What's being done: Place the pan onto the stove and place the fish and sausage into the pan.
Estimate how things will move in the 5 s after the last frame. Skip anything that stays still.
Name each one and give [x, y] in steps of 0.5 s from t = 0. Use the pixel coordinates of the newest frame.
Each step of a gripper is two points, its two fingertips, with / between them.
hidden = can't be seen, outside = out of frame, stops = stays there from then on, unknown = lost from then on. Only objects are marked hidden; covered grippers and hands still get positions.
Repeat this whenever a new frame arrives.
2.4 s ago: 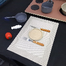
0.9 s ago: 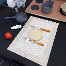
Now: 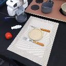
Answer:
gray long-handled pan: [20, 18] [20, 18] [20, 18] [20, 18] [20, 18] [21, 18] [23, 17] [25, 12] [29, 5] [32, 3] [34, 2]
gripper: [17, 17]/[23, 13] [17, 19]/[23, 15] [17, 21]/[23, 17] [17, 22]/[22, 18] [17, 22]/[22, 18] [19, 21]/[21, 19] [20, 20]/[20, 20] [21, 15]/[21, 15] [25, 6]/[25, 6] [30, 5]/[30, 5] [33, 4]/[33, 4]

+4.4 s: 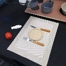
gray long-handled pan: [32, 3] [34, 2] [35, 3] [34, 5] stops
gripper: [29, 5]/[29, 5] [33, 4]/[33, 4] [34, 5]/[34, 5] [34, 7]/[34, 7] [34, 7]/[35, 5] [34, 2]/outside [29, 4]/outside [24, 10]/[29, 5] [18, 18]/[23, 12] [16, 24]/[19, 18] [18, 27]/[18, 20]

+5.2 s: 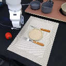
white toy fish: [16, 27] [16, 27] [16, 27] [16, 27] [16, 27] [16, 28] [19, 23] [25, 12] [30, 5] [33, 2] [35, 2]
gripper: [18, 27]/[18, 21] [18, 28]/[18, 22] [19, 29]/[19, 23] [17, 28]/[17, 22] [17, 29]/[17, 23] [17, 28]/[17, 26] [19, 23]/[20, 21] [25, 12]/[25, 10] [30, 5]/[30, 3] [34, 2]/[33, 0] outside

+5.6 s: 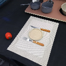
white toy fish: [37, 0] [36, 4] [36, 5] stops
gripper: outside outside outside outside [34, 1]/outside [30, 6]/[28, 2] [25, 12]/[23, 6] [19, 18]/[18, 12] [12, 24]/[15, 17] [6, 28]/[13, 21] [3, 31]/[11, 25]

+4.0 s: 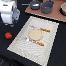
red toy tomato: [9, 36] [9, 36] [9, 36] [9, 36] [9, 36] [9, 36] [9, 36] [9, 36] [9, 36] [9, 36] [12, 34]
gripper: [12, 24]/[15, 17] [6, 28]/[13, 21] [3, 31]/[11, 25] [4, 33]/[12, 27] [3, 36]/[11, 30] [3, 37]/[12, 32] [4, 38]/[13, 33] [4, 38]/[13, 33] [4, 38]/[13, 33] [5, 38]/[12, 34] [8, 37]/[13, 34]

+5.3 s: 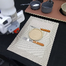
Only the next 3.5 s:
red toy tomato: [16, 30] [24, 19] [30, 11] [34, 6] [36, 3] [36, 1] [36, 0] [37, 3]
gripper: [13, 31]/[18, 28] [21, 20]/[25, 17] [29, 13]/[31, 10] [33, 8]/[34, 5] [35, 5]/[36, 2] [36, 2]/outside [35, 2]/outside [36, 0]/outside

